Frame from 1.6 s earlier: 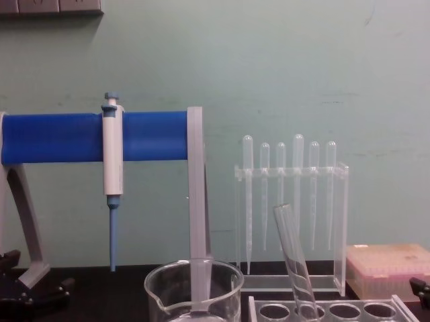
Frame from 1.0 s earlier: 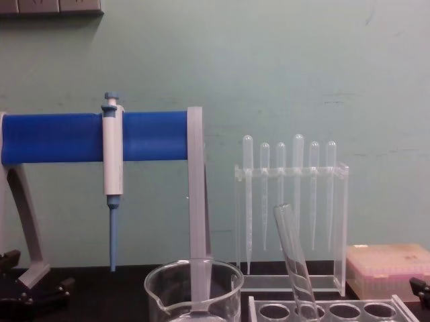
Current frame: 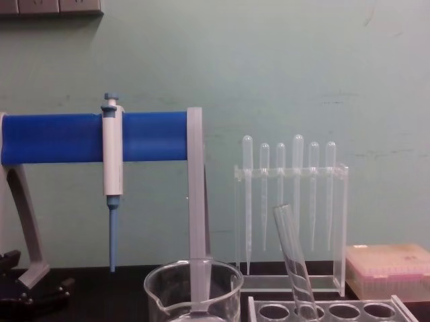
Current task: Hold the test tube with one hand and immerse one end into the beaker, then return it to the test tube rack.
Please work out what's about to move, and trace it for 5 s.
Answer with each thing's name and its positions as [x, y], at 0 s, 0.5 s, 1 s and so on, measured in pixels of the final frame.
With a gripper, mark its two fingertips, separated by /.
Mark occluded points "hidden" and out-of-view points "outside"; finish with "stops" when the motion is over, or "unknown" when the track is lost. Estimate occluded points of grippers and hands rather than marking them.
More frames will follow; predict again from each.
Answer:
glass test tube: [304, 298] [304, 298] [304, 298] [304, 298] [304, 298] [307, 279] [314, 231] [320, 193] stops
robot's right gripper: outside [349, 287]/[386, 244] [264, 273]/[304, 239] [260, 269]/[299, 241] [267, 258]/[288, 244] [281, 238]/[292, 233] [299, 147]/[310, 145] stops

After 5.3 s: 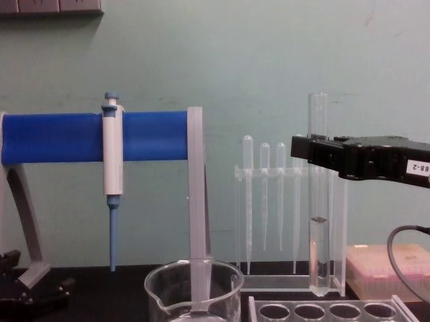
glass test tube: [318, 195] [318, 195] [318, 195] [318, 195] [318, 195] [303, 188] [235, 177] [207, 245] [197, 278] [198, 284] [198, 284]
robot's right gripper: [299, 148]/[310, 146] [299, 148]/[310, 146] [299, 148]/[310, 146] [299, 148]/[310, 146] [299, 148]/[310, 146] [290, 145]/[301, 142] [197, 114]/[209, 112] [170, 202]/[182, 198] [177, 239]/[189, 234] stops

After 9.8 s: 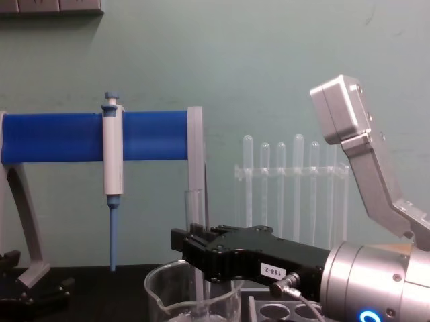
glass test tube: [198, 284] [198, 284] [198, 284] [198, 284] [198, 284] [198, 284] [198, 284] [198, 284] [198, 284] [198, 284] [236, 262]
robot's right gripper: [178, 238]/[190, 233] [178, 238]/[190, 233] [178, 238]/[190, 233] [178, 238]/[190, 233] [178, 238]/[190, 233] [178, 238]/[190, 233] [178, 238]/[190, 233] [178, 238]/[190, 233] [178, 238]/[190, 233] [178, 238]/[190, 233] [181, 130]/[193, 128]

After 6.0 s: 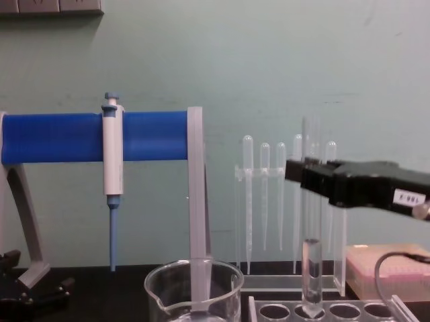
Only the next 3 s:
glass test tube: [312, 217] [306, 254] [303, 289] [305, 298] stops
robot's right gripper: [291, 175]/[302, 172] [283, 208]/[294, 205] [274, 246]/[285, 240] [288, 268]/[313, 252] [396, 259]/outside [399, 277]/outside [393, 285]/outside

